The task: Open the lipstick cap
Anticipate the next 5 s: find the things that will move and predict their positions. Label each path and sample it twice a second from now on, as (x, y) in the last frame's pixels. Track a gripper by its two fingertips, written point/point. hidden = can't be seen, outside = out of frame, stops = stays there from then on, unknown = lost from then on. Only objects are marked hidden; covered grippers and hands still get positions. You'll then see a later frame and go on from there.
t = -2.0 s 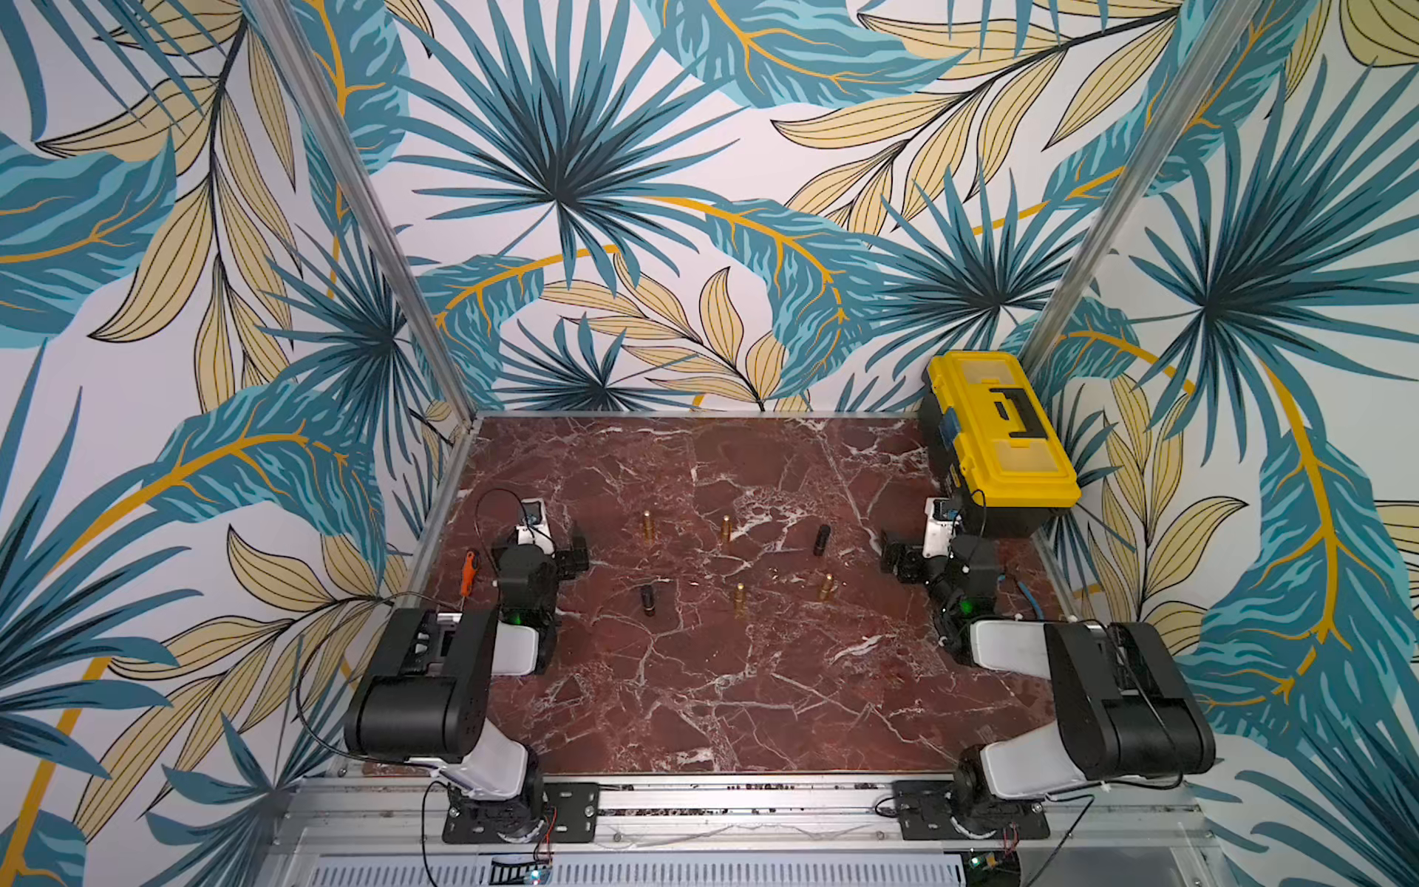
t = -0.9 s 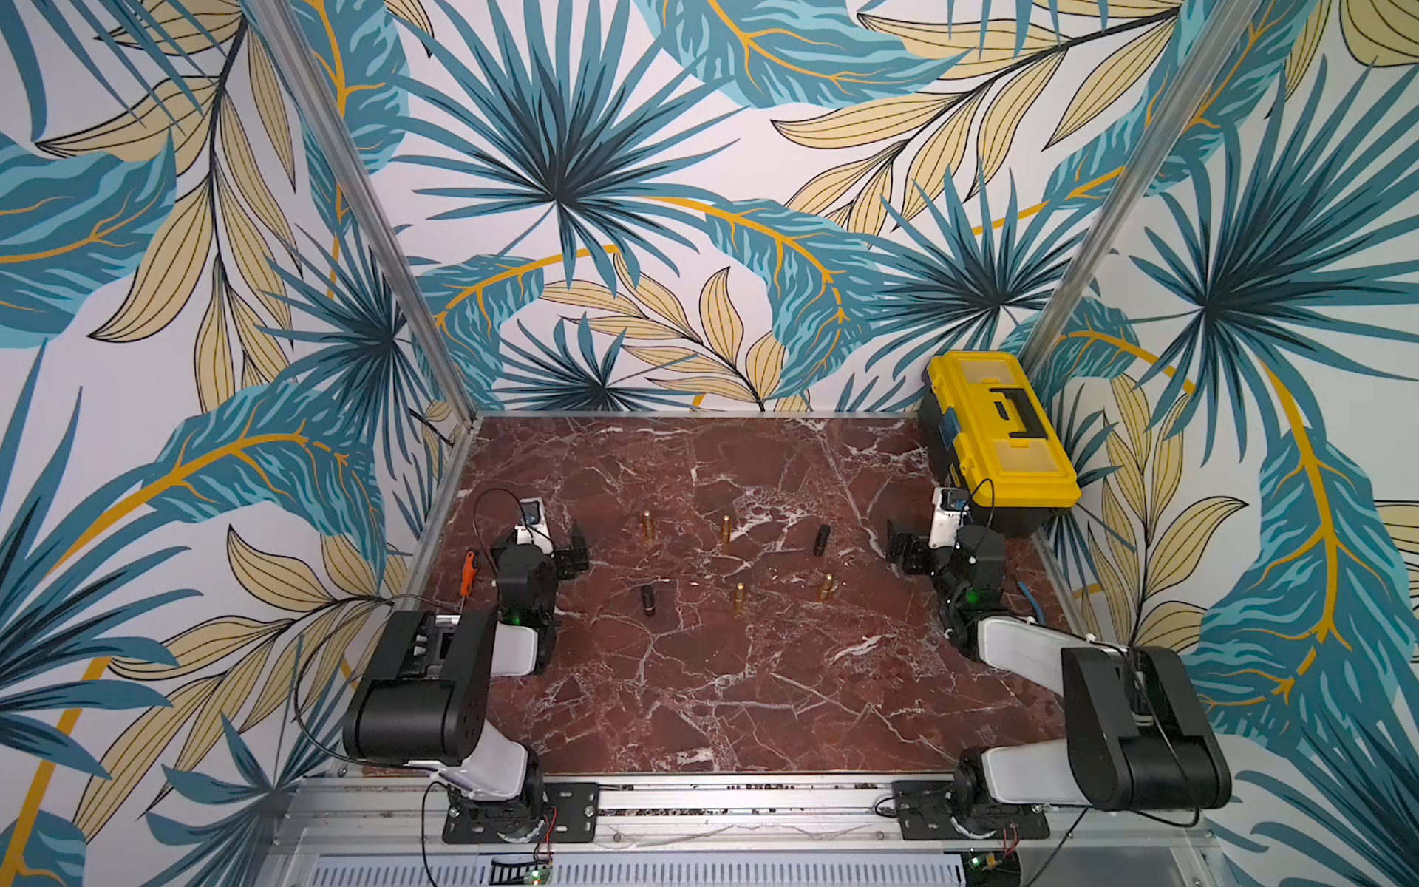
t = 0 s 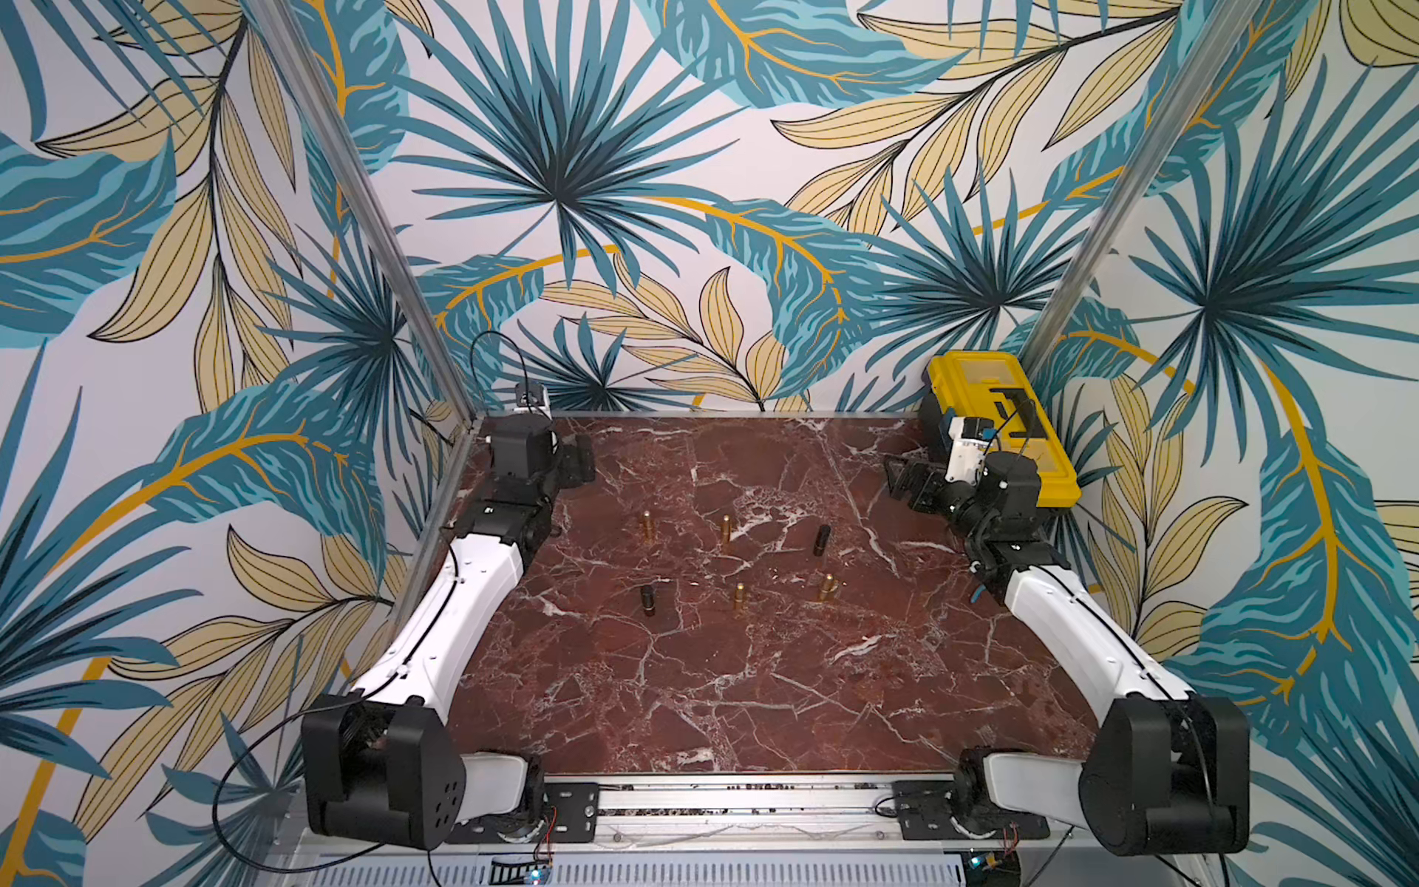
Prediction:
gold lipstick cap: (647, 521) hidden (647, 521) (647, 521) (647, 521) (647, 521) (647, 521) (647, 521) (657, 506) (678, 488) (693, 499)
gold lipstick body: (647, 530) (647, 530) (647, 530) (647, 530) (647, 530) (647, 530) (647, 530) (647, 530) (660, 514) (685, 495) (702, 506)
robot's left gripper: (526, 447)/(583, 442) (613, 508)/(652, 511) (636, 512)/(663, 514) (639, 512)/(662, 514) (638, 513)/(663, 515) (641, 515)/(660, 517) (641, 521)/(658, 523) (645, 522)/(653, 523) (648, 520)/(656, 521) (683, 486)/(691, 485) (700, 505)/(706, 502)
robot's right gripper: (886, 458)/(929, 464) (851, 450)/(897, 447) (835, 466)/(878, 461) (830, 471)/(869, 465) (826, 473)/(864, 468) (826, 476)/(863, 470) (826, 478)/(863, 473) (824, 483)/(862, 478) (816, 489)/(851, 482) (759, 503)/(788, 475) (730, 531)/(753, 493)

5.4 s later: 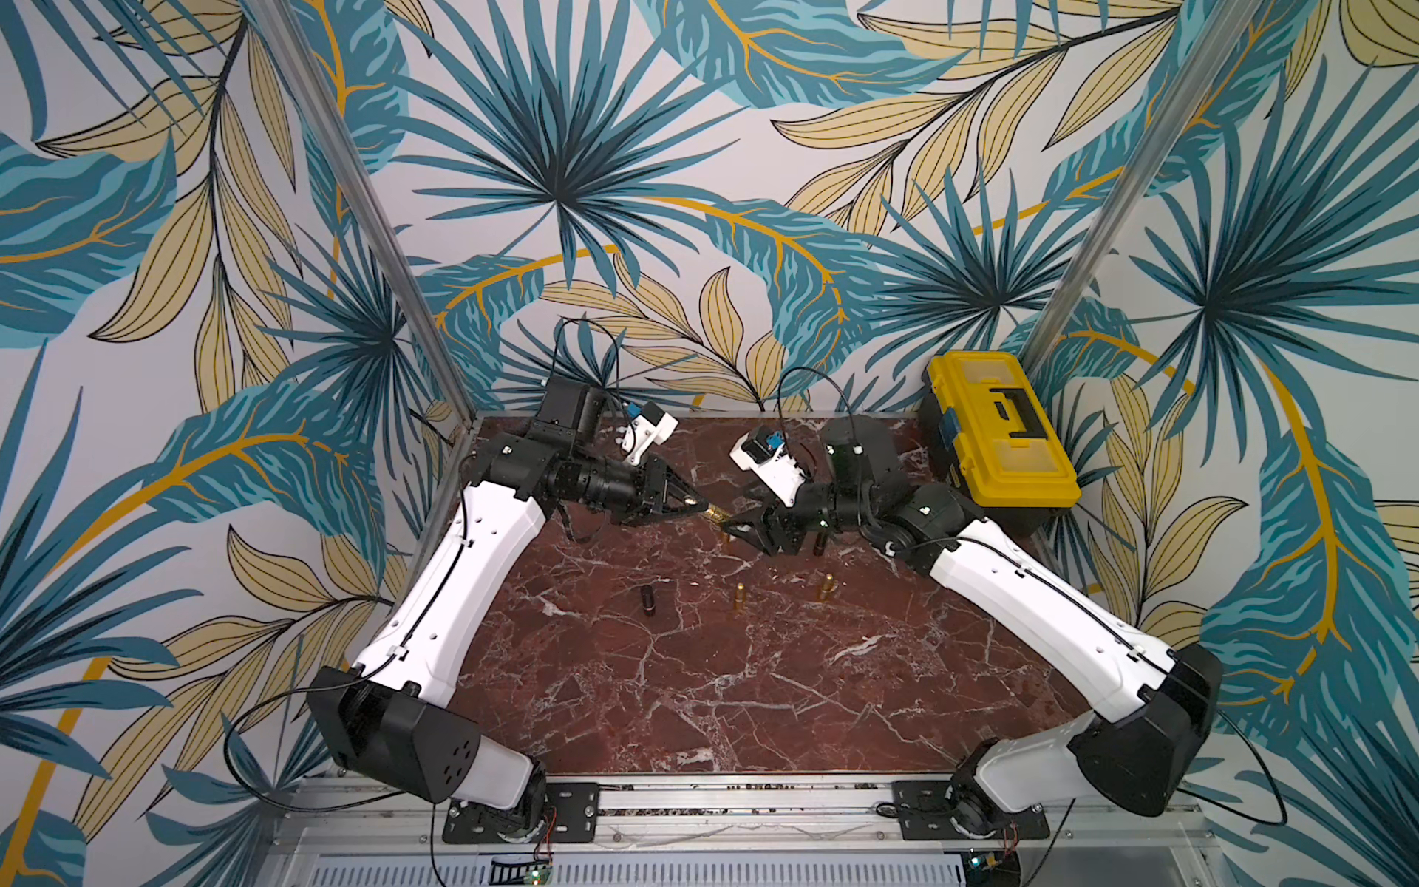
gold lipstick cap: (705, 508) (703, 508) (703, 504) (701, 501) (682, 467) hidden hidden hidden hidden hidden (614, 526)
robot's left gripper: (700, 509)/(706, 505) (701, 510)/(707, 507) (701, 505)/(706, 502) (701, 503)/(707, 499) (689, 477)/(695, 473) (642, 465)/(650, 464) (616, 503)/(625, 502) (612, 523)/(620, 522) (611, 529)/(619, 528) (607, 533)/(626, 532) (601, 521)/(627, 517)
robot's right gripper: (722, 526)/(739, 494) (714, 527)/(724, 503) (711, 531)/(722, 507) (714, 524)/(717, 518) (717, 517)/(721, 509) (733, 533)/(737, 526) stops

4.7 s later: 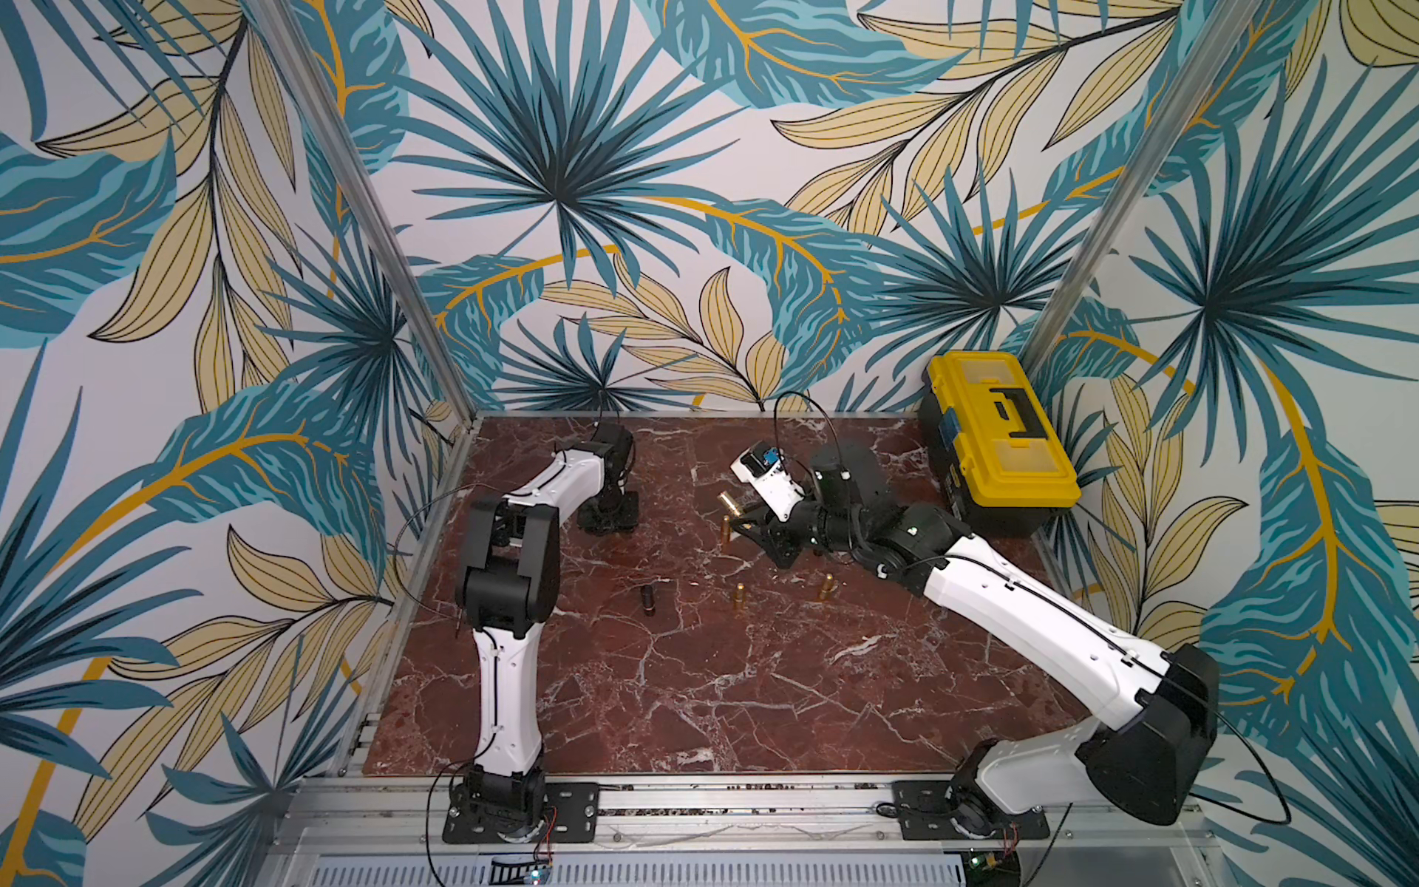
gold lipstick body: (730, 506) (727, 510) (706, 513) (689, 515) (687, 517) (687, 518) (685, 517) hidden hidden hidden hidden
robot's left gripper: (606, 534)/(626, 533) (606, 502)/(637, 493) (664, 508)/(687, 496) (674, 509)/(691, 500) (680, 509)/(690, 504) (682, 509)/(688, 506) (679, 510)/(684, 507) (659, 481)/(666, 479) (659, 492)/(667, 492) (660, 511)/(667, 511) (661, 517)/(668, 518)
robot's right gripper: (734, 524)/(739, 517) (732, 528)/(737, 521) (707, 528)/(712, 521) (692, 531)/(697, 524) (688, 532)/(692, 524) (688, 532)/(693, 525) (686, 538)/(700, 517) (712, 536)/(730, 513) (734, 532)/(753, 510) stops

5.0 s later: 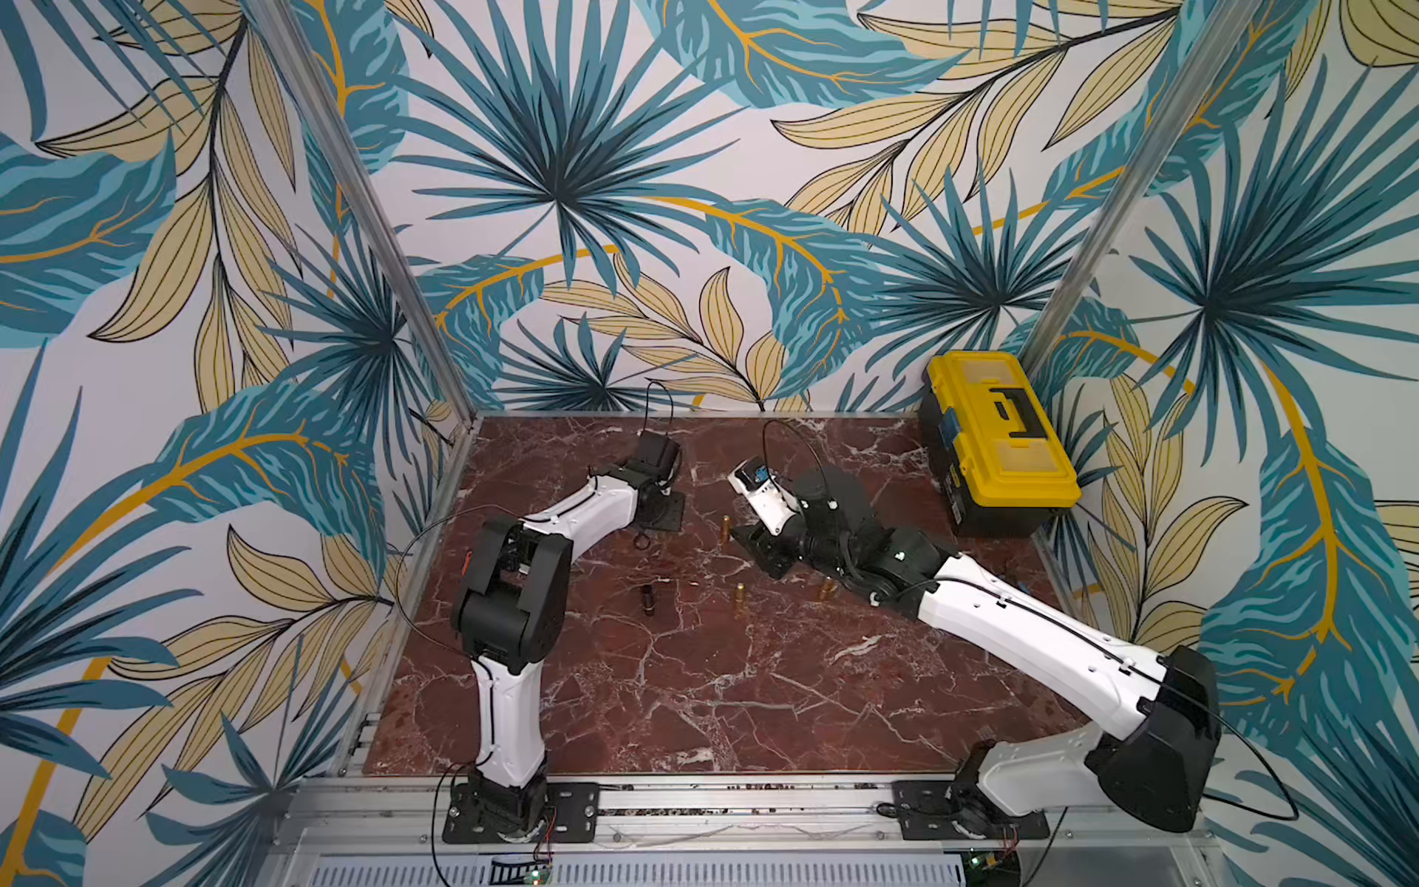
robot's left gripper: (661, 517)/(668, 518) (662, 517)/(668, 518) (659, 520)/(671, 522) (654, 522)/(675, 525) (677, 469)/(706, 471) (715, 515)/(744, 520) (717, 513)/(745, 519) (718, 523)/(742, 528) stops
robot's right gripper: (733, 531)/(753, 509) (732, 532)/(752, 510) (732, 532)/(753, 510) (732, 532)/(753, 510) (754, 524)/(777, 503) (801, 515)/(828, 501) stops

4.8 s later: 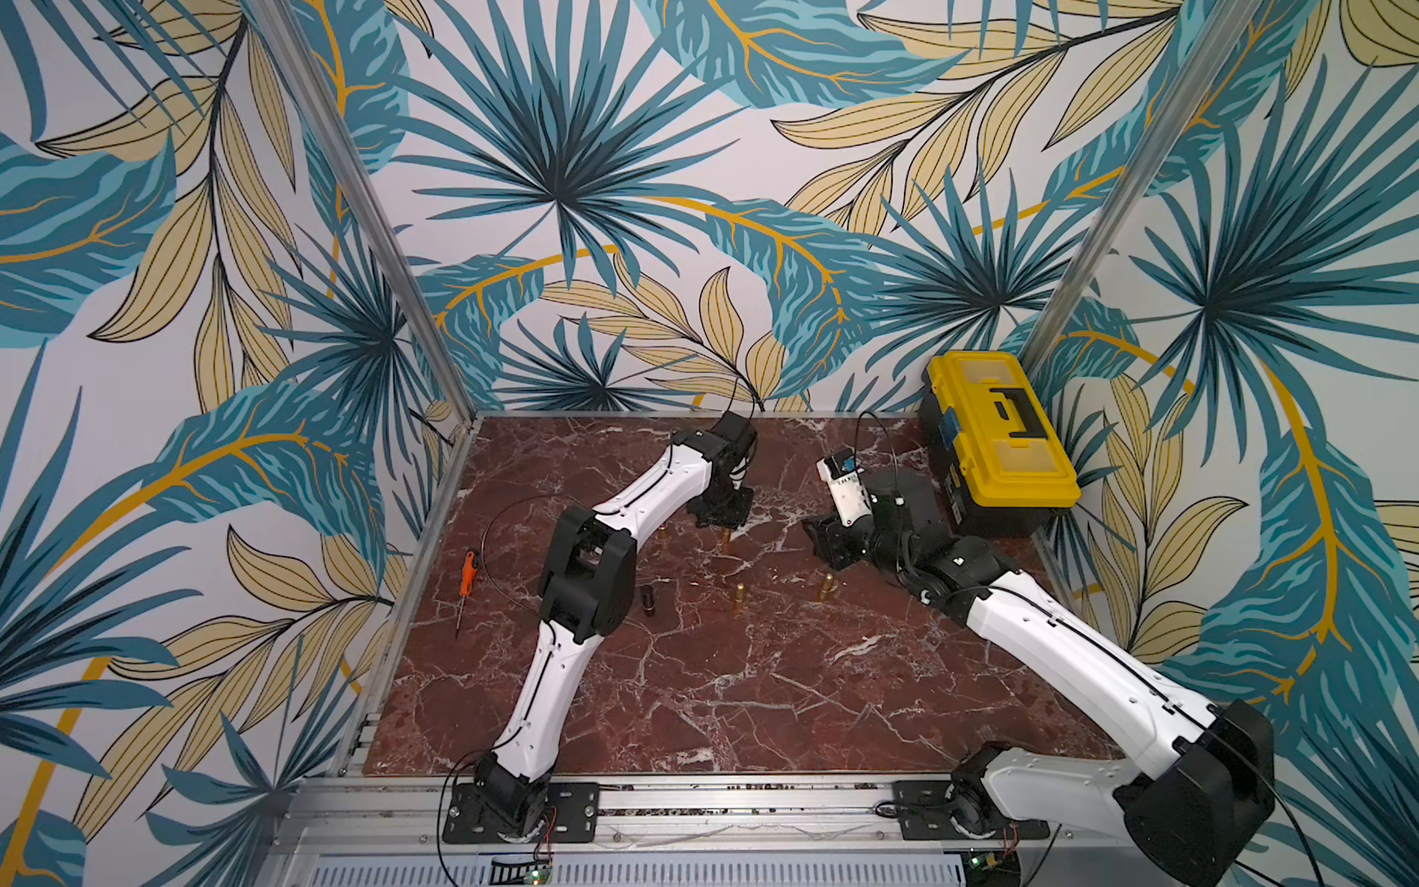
gold lipstick cap: (725, 523) (725, 523) (725, 523) hidden (727, 490) (737, 497) (742, 501) (733, 490) (720, 474) hidden hidden
gold lipstick body: (725, 532) (725, 532) (725, 532) (726, 511) (733, 502) (745, 507) (750, 511) (755, 517) (767, 523) (788, 512) (797, 508)
robot's left gripper: (724, 524)/(737, 527) (724, 525)/(733, 527) (723, 524)/(731, 526) (723, 507)/(731, 508) (720, 494)/(728, 493) (741, 502)/(748, 500) (741, 499)/(747, 497) (741, 496)/(747, 493) (717, 466)/(723, 463) (719, 501)/(727, 501) (714, 510)/(722, 511)
robot's right gripper: (805, 523)/(831, 509) (805, 523)/(831, 509) (801, 526)/(827, 512) (799, 526)/(824, 513) (780, 540)/(801, 523) (757, 527)/(774, 506) (753, 527)/(758, 520) (755, 529)/(760, 522) (769, 545)/(775, 538) (792, 529)/(799, 522) (798, 527)/(805, 520)

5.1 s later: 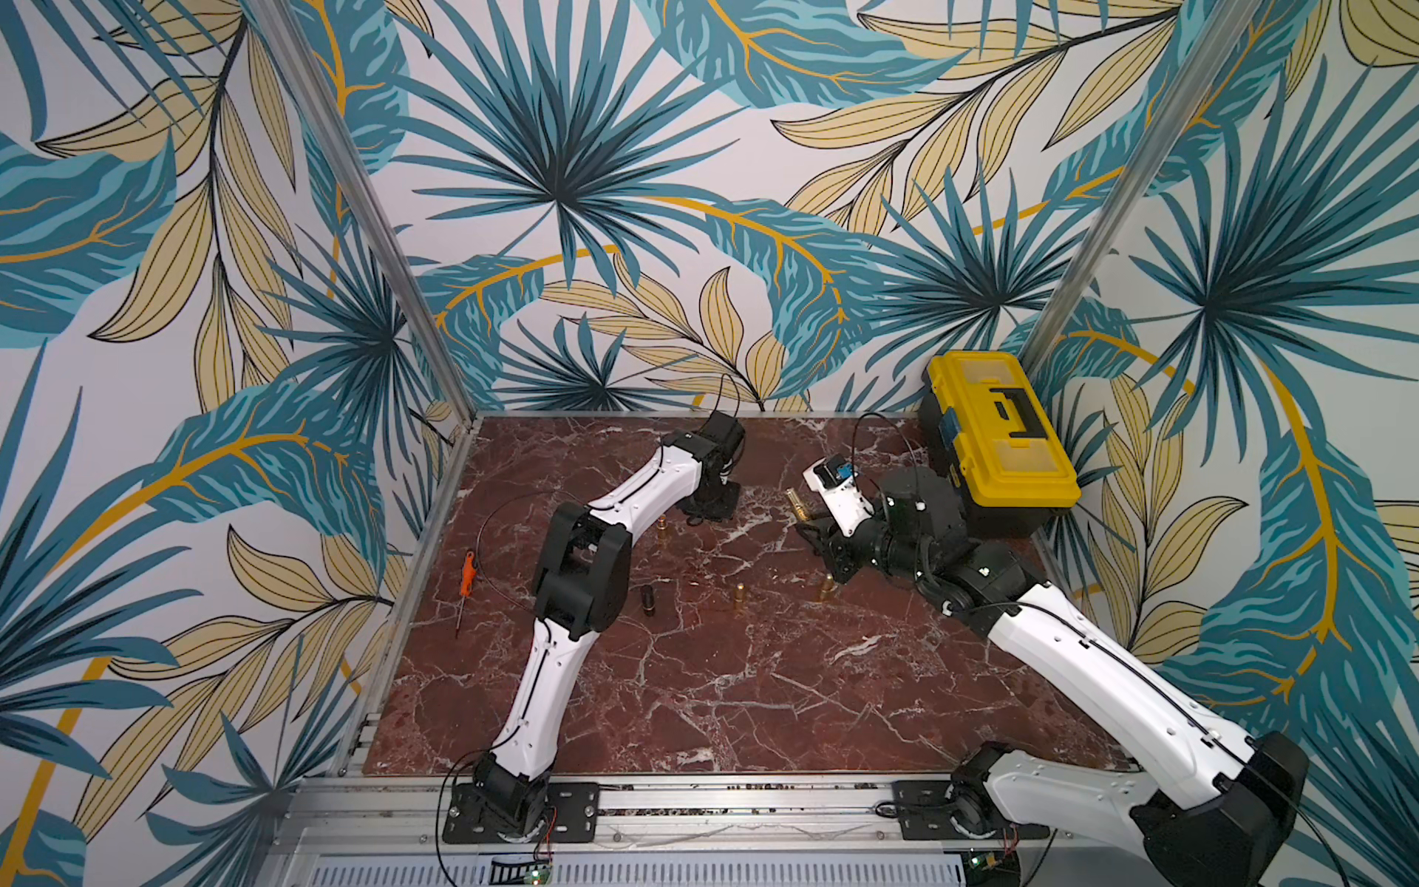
gold lipstick body: (798, 508) (798, 508) (798, 508) (791, 508) (772, 510) (756, 510) (758, 510) (756, 510) (751, 512) (744, 499) (741, 490)
robot's left gripper: (712, 516)/(720, 517) (712, 529)/(719, 531) (707, 530)/(728, 535) (698, 475)/(724, 473) (730, 480)/(750, 472) (744, 494)/(762, 486) (750, 504)/(765, 499) (750, 504)/(761, 501) (748, 504)/(755, 502) (734, 491)/(741, 489) (747, 497)/(755, 499)
robot's right gripper: (798, 527)/(805, 520) (798, 527)/(805, 520) (798, 527)/(805, 520) (792, 526)/(800, 519) (772, 531)/(779, 525) (759, 530)/(766, 523) (756, 525)/(762, 518) (753, 524)/(760, 517) (751, 527)/(757, 520) (754, 529)/(772, 511) (801, 525)/(825, 508)

